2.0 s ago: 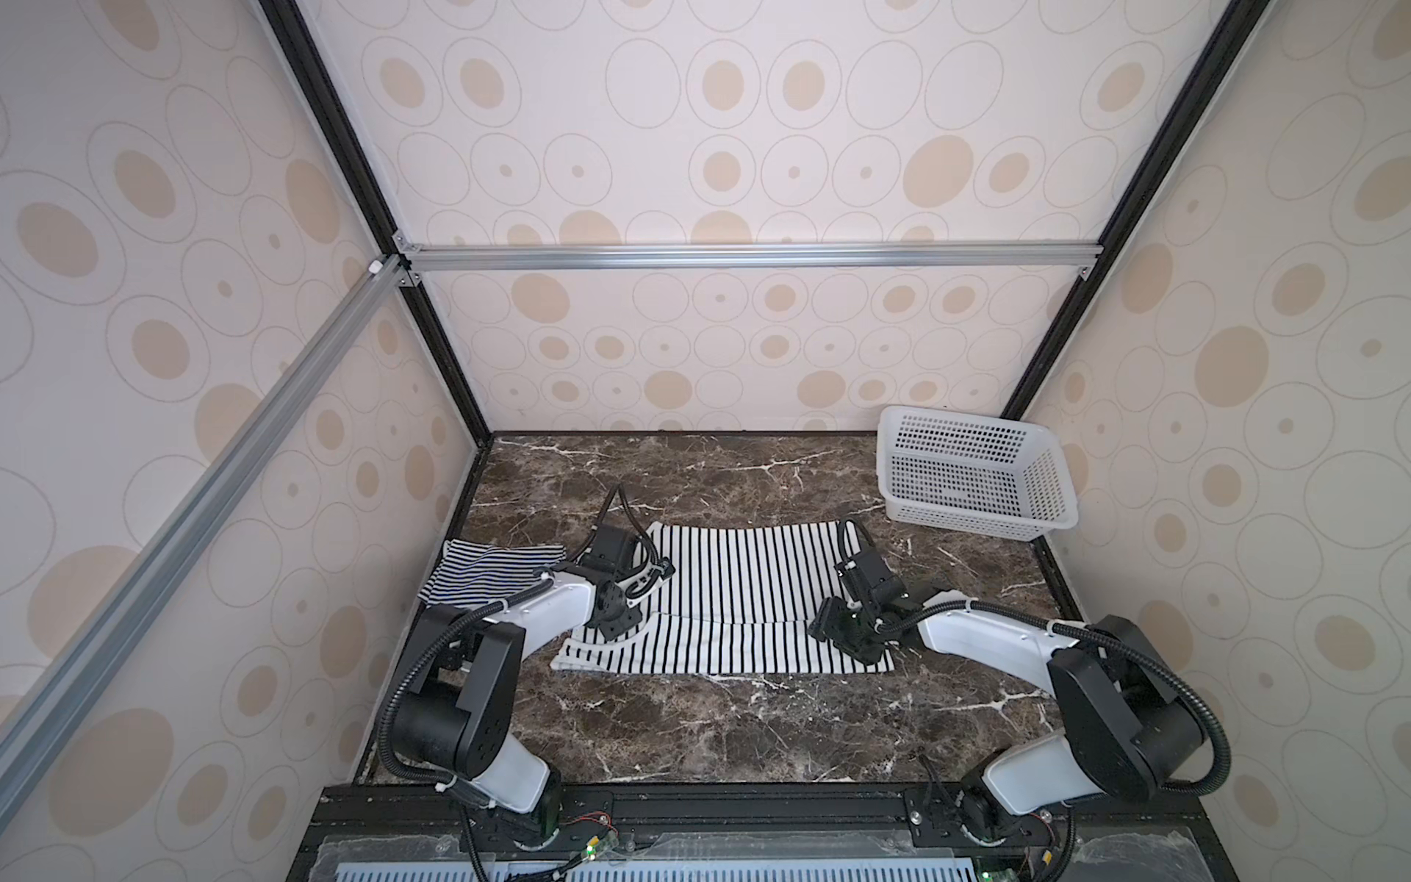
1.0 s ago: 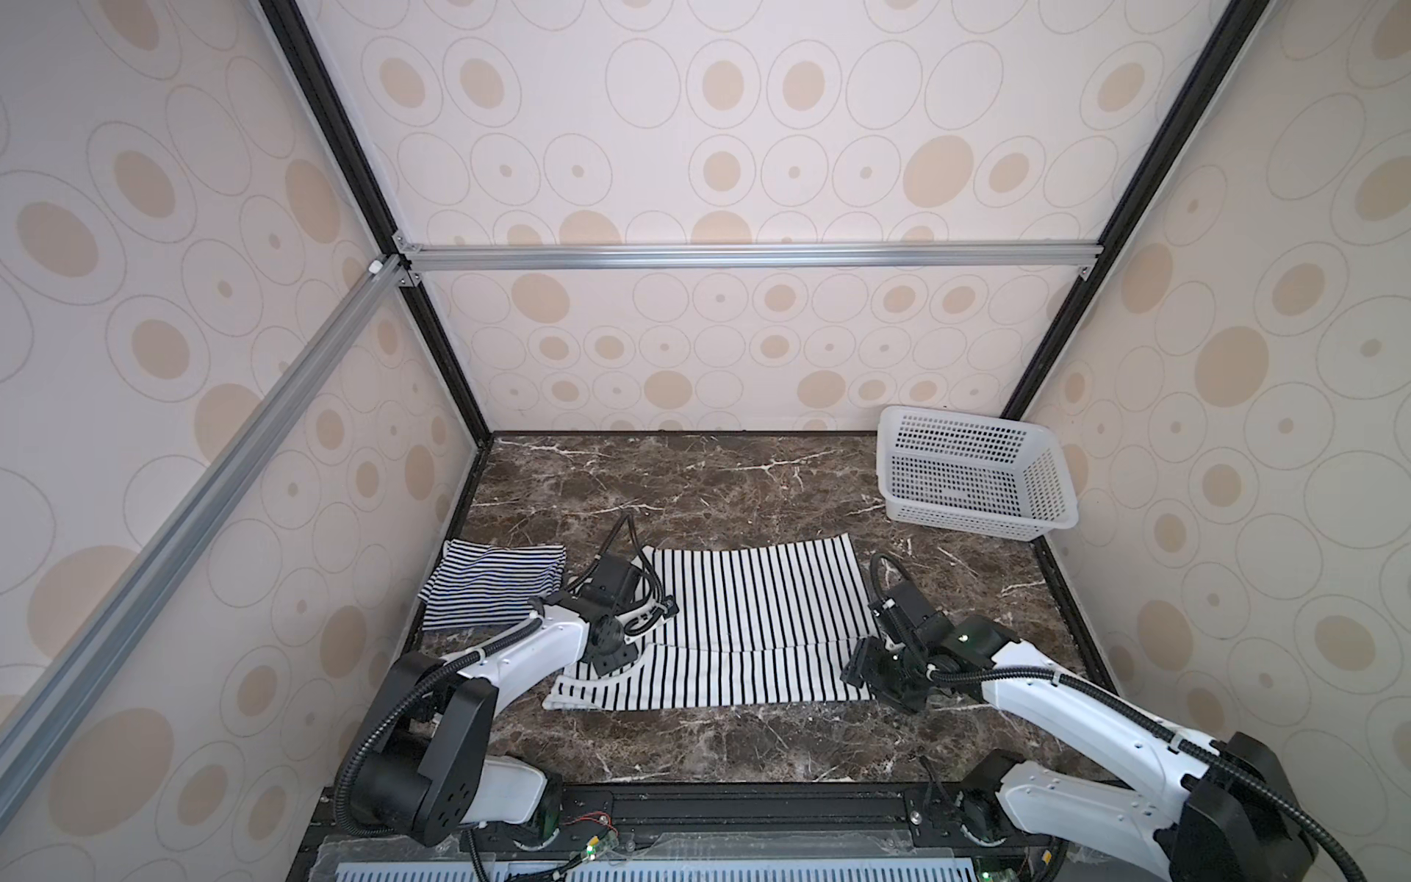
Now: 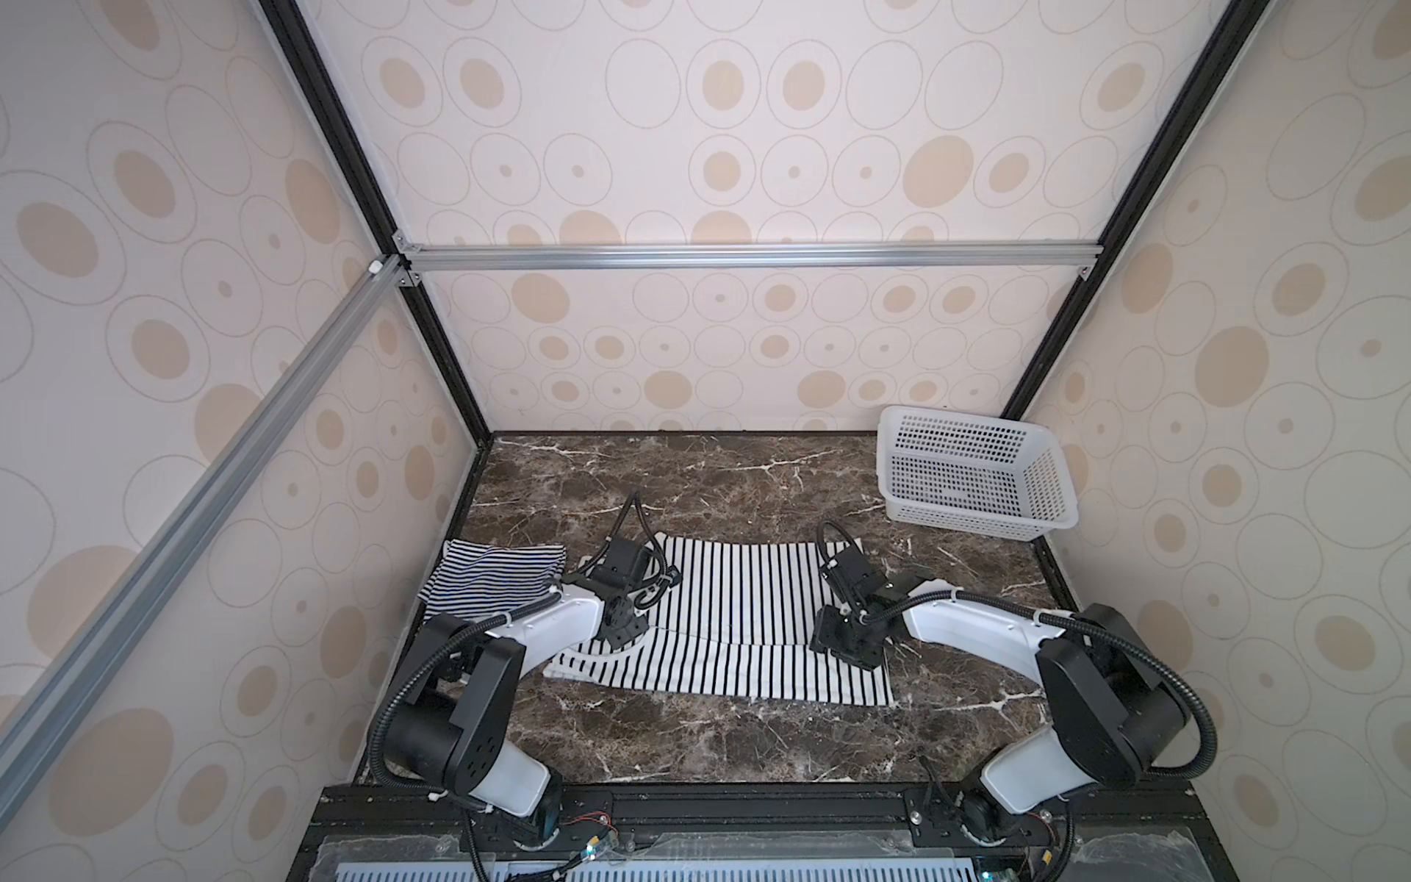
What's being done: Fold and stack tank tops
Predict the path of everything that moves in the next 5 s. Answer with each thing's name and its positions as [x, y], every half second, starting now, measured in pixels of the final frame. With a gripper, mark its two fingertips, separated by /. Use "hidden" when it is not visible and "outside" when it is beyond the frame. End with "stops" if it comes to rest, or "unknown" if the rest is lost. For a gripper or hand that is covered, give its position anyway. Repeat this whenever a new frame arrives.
left gripper: [615, 648]/[624, 644] [604, 673]/[613, 669] [611, 653]/[626, 644] [622, 612]/[635, 601] [625, 595]/[639, 584] [624, 595]/[639, 584] [626, 595]/[638, 586] [635, 585]/[648, 574] [637, 576]/[650, 567] stops
right gripper: [814, 642]/[820, 650] [829, 670]/[836, 679] [815, 621]/[827, 631] [812, 560]/[827, 568] [819, 536]/[835, 542] [825, 536]/[840, 542] [825, 536]/[840, 542] [828, 538]/[842, 544] [832, 539]/[844, 545] [837, 542]/[844, 547] [845, 546]/[851, 551]

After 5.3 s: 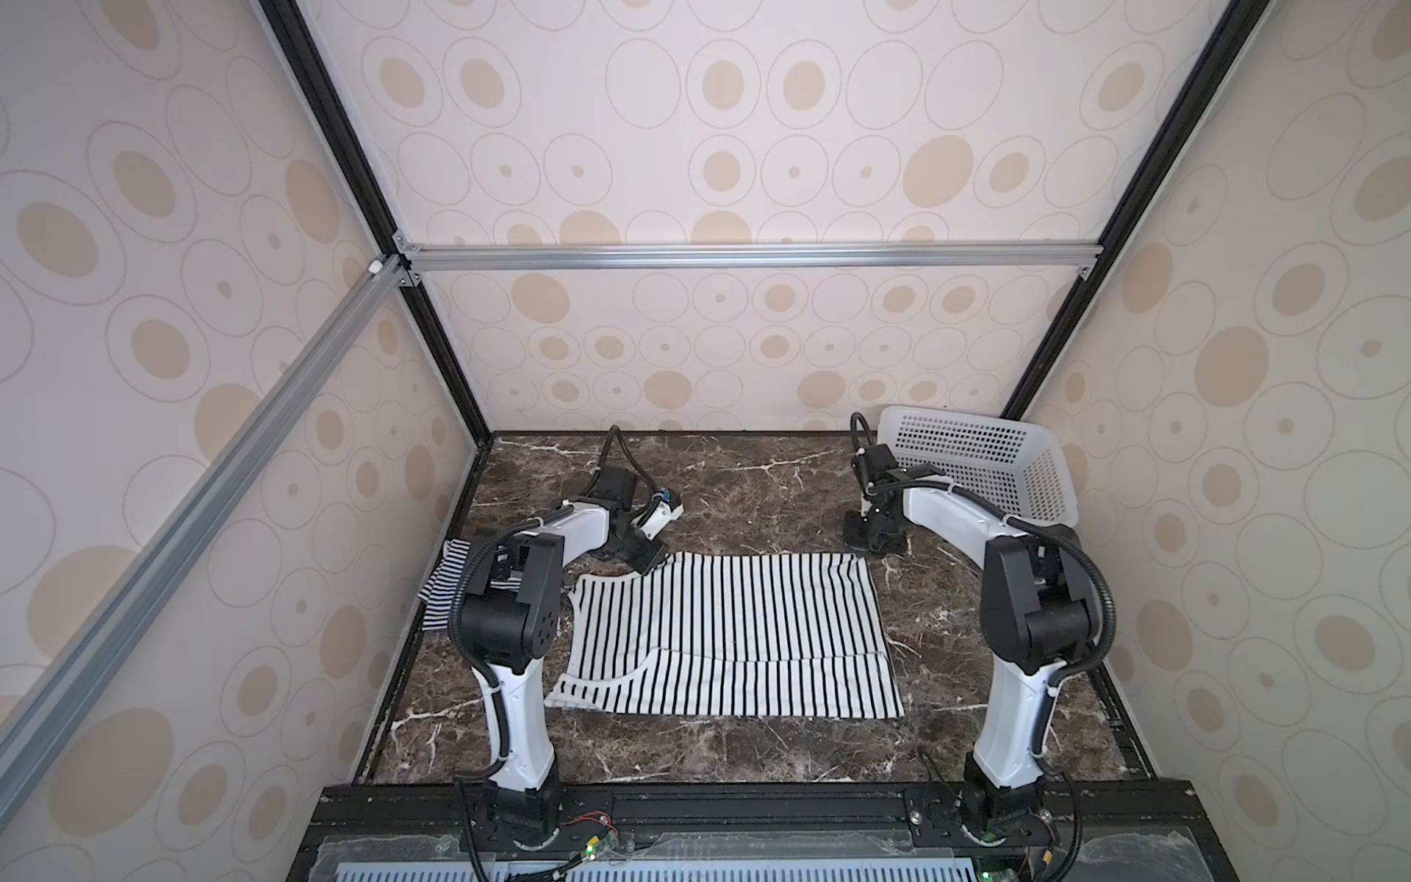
left gripper: [644, 573]/[650, 567] [633, 580]/[639, 573] [624, 613]/[631, 606] [620, 635]/[626, 628] [616, 648]/[624, 641] [613, 647]/[624, 639] [611, 646]/[624, 637] [624, 653]/[635, 646] [629, 655]/[638, 649] [621, 651]/[630, 644] [613, 647]/[622, 640]
right gripper: [849, 549]/[855, 553] [858, 567]/[864, 573] [866, 578]/[873, 584] [868, 590]/[874, 597] [869, 597]/[876, 605] [869, 595]/[878, 605] [869, 593]/[880, 606] [848, 615]/[858, 624] stops

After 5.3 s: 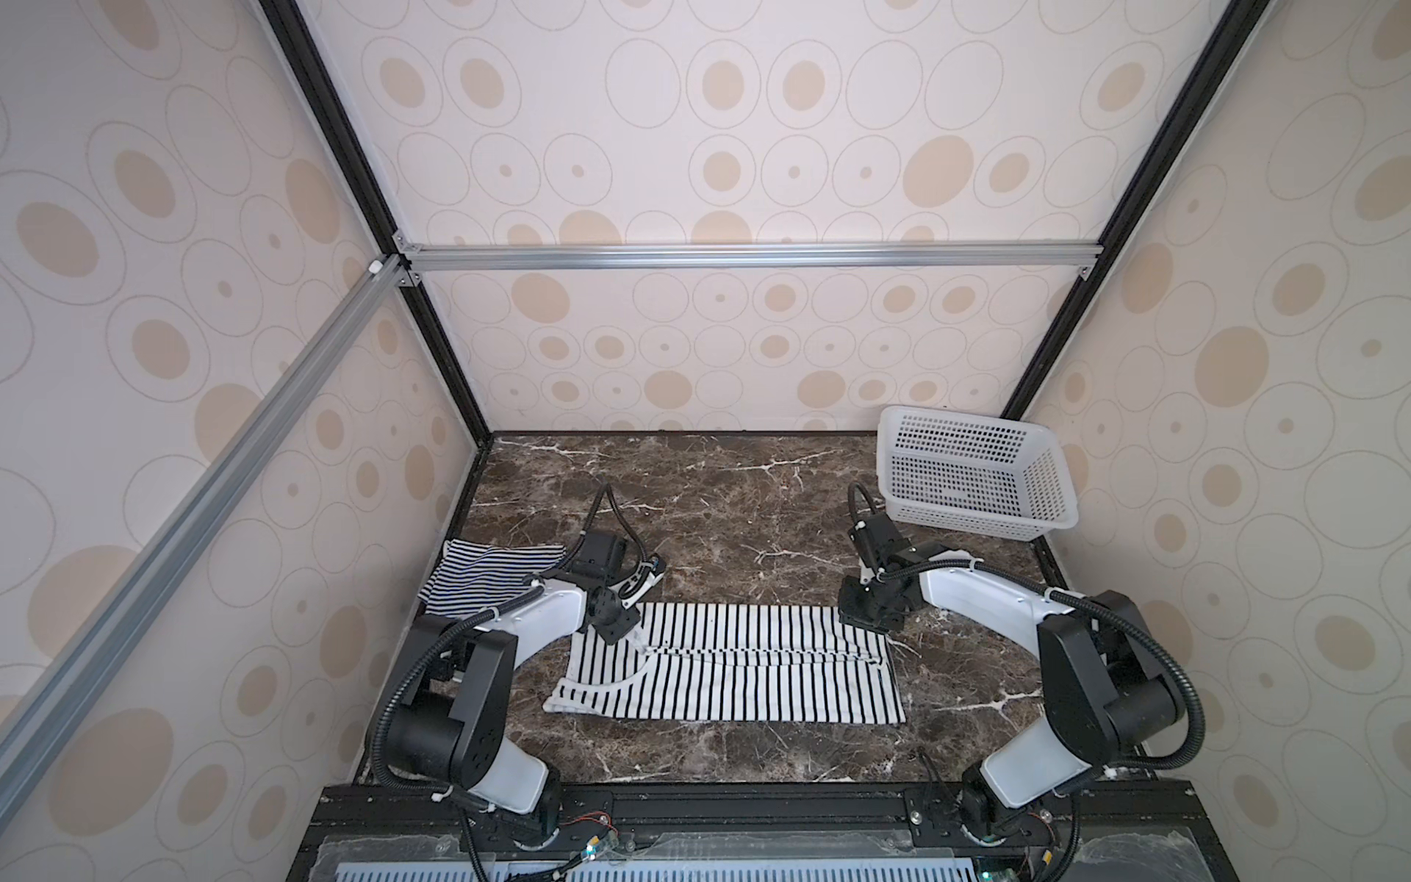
black-and-white striped tank top: [730, 661] [737, 639] [742, 629] [746, 620] [751, 612] [745, 604] [738, 595] [730, 587] stops
left gripper: [609, 644]/[617, 637] [638, 583]/[647, 577] [649, 574]/[658, 567] [656, 578]/[665, 571] [662, 581]/[671, 575] [671, 566]/[679, 560] [679, 547]/[688, 540] [688, 527]/[697, 520] [661, 551]/[672, 542] [628, 646]/[644, 633] [626, 661]/[642, 648]
right gripper: [842, 617]/[851, 624] [848, 627]/[857, 633] [834, 629]/[842, 636] [814, 630]/[823, 636] [795, 630]/[804, 637] [776, 639]/[785, 645] [756, 649]/[765, 656] [736, 659]/[745, 666] [758, 646]/[772, 655] [772, 690]/[785, 701] [770, 694]/[783, 707]

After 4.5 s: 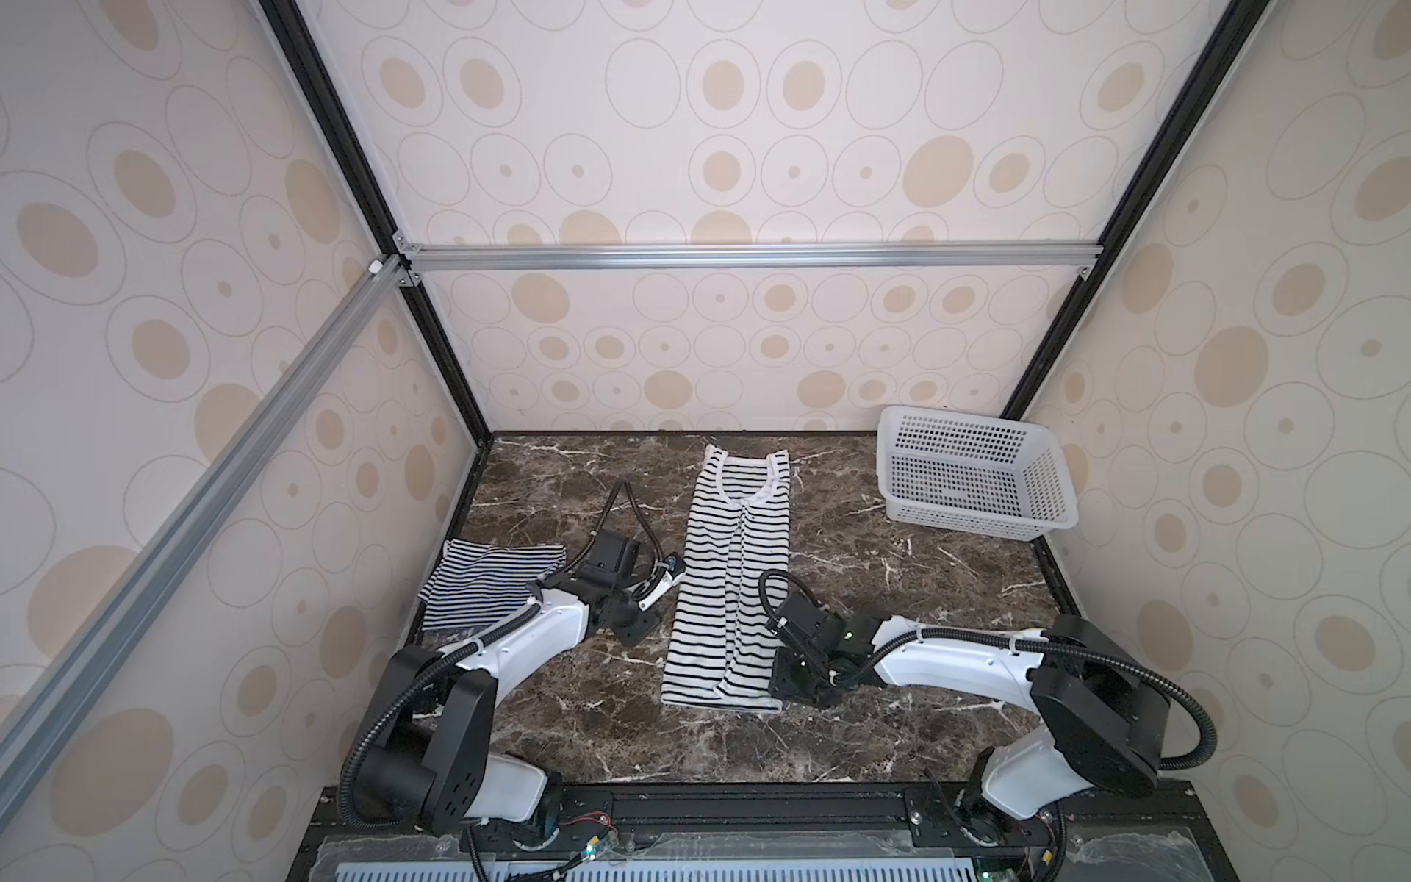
black-and-white striped tank top: [730, 587] [730, 587] [730, 587] [733, 581] [735, 574] [738, 570] [743, 569] [741, 558] [743, 553] stops
left gripper: [628, 646]/[644, 633] [626, 661]/[642, 648] [626, 685]/[647, 670] [648, 708]/[663, 695] [664, 712]/[672, 703] [671, 707]/[678, 700] [679, 703]/[686, 697] [687, 661]/[694, 654] [691, 605]/[698, 598] [687, 577]/[694, 569] [683, 566]/[694, 555]
right gripper: [772, 690]/[785, 701] [770, 694]/[783, 707] [769, 695]/[779, 704] [768, 673]/[775, 680] [772, 652]/[778, 658] [780, 643]/[786, 650] [789, 646]/[796, 653] [794, 622]/[801, 629] [792, 576]/[799, 583] [792, 539]/[799, 547] [786, 520]/[795, 533]

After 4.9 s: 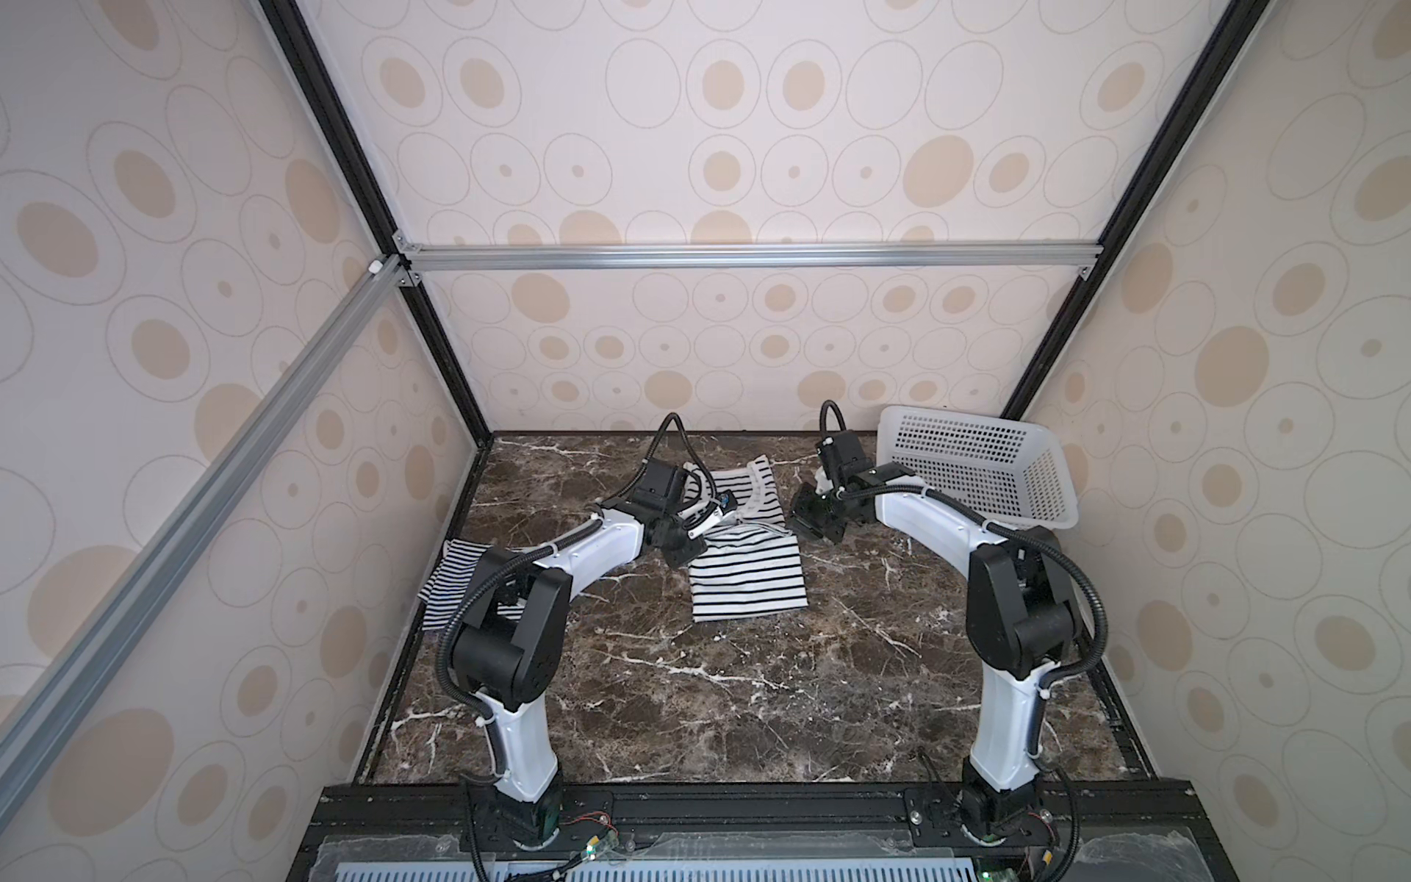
black-and-white striped tank top: [741, 542] [741, 542] [741, 542] [741, 542] [741, 542] [741, 542] [739, 542] [736, 540] [734, 537] [737, 547] [755, 592]
left gripper: [683, 564]/[694, 553] [680, 575]/[693, 563] [677, 585]/[691, 572] [674, 599]/[689, 585] [671, 619]/[688, 603] [669, 638]/[686, 621] [673, 651]/[690, 634] [682, 651]/[695, 636] [690, 645]/[699, 635] [697, 649]/[704, 643] [720, 671]/[727, 665]
right gripper: [787, 516]/[796, 529] [784, 536]/[793, 550] [780, 557]/[791, 570] [781, 572]/[792, 586] [787, 581]/[797, 596] [793, 590]/[802, 607] [792, 587]/[799, 599] [785, 570]/[791, 578] [780, 560]/[785, 567] [784, 563]/[789, 570] [812, 585]/[817, 591]

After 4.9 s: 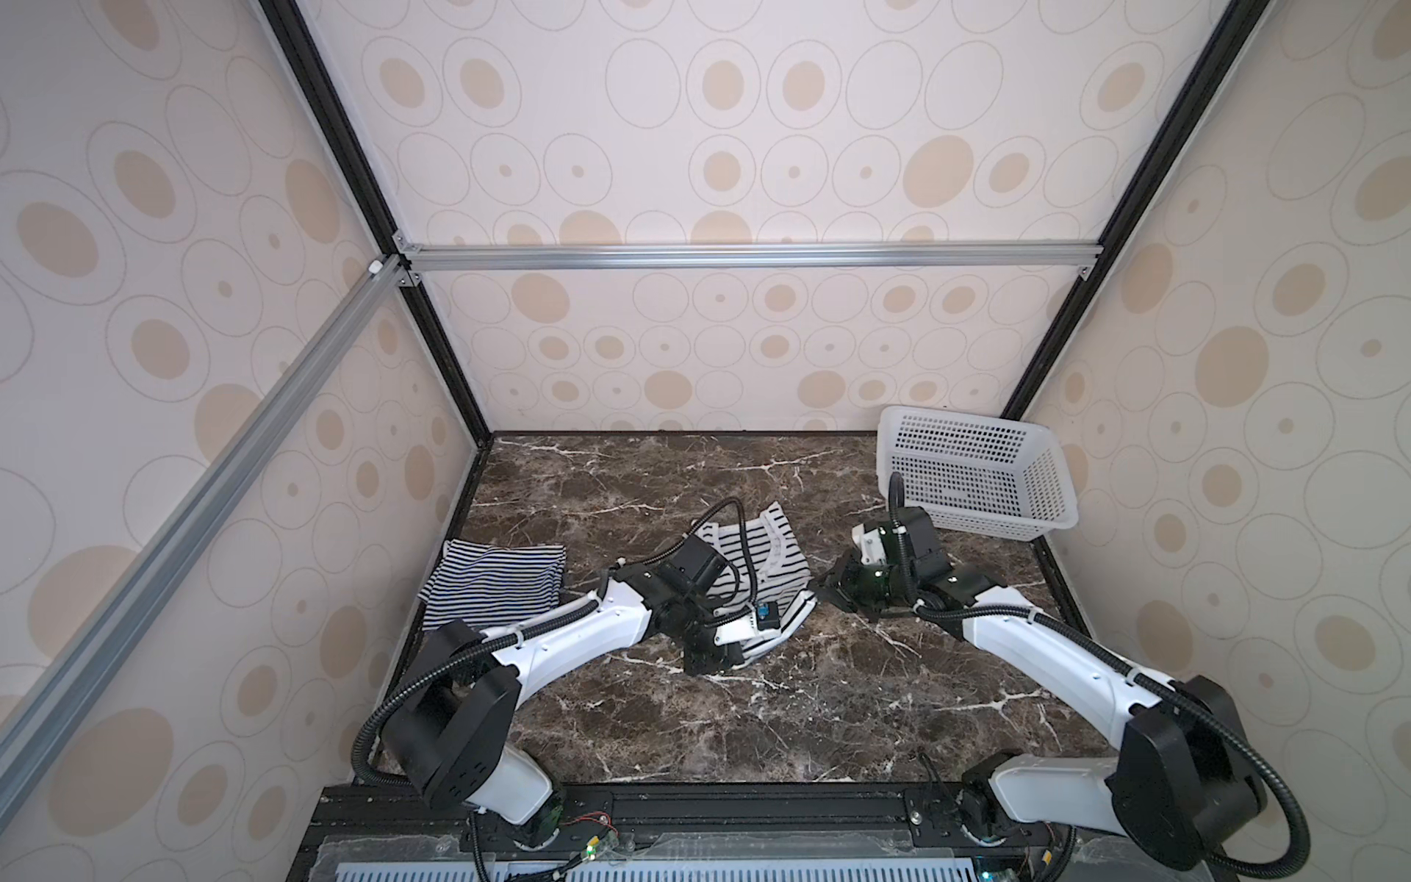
black-and-white striped tank top: [750, 584] [778, 624] [761, 595] [758, 587] [756, 580] [756, 580] [754, 576] [755, 576] [756, 576] [747, 580] [727, 591]
left gripper: [717, 670]/[723, 664] [736, 675]/[743, 668] [705, 604]/[712, 598] [692, 591]/[702, 582] [678, 578]/[692, 566] [699, 586]/[715, 575] [707, 626]/[719, 615] [691, 624]/[703, 612] [670, 610]/[682, 598] [650, 598]/[664, 584] [646, 593]/[660, 579]
right gripper: [809, 584]/[814, 591] [825, 587]/[829, 593] [785, 534]/[789, 540] [780, 523]/[787, 532] [776, 513]/[786, 525] [765, 534]/[775, 544] [761, 533]/[770, 542] [772, 539]/[781, 548] [787, 548]/[796, 557] [784, 568]/[792, 576] [761, 590]/[770, 598]

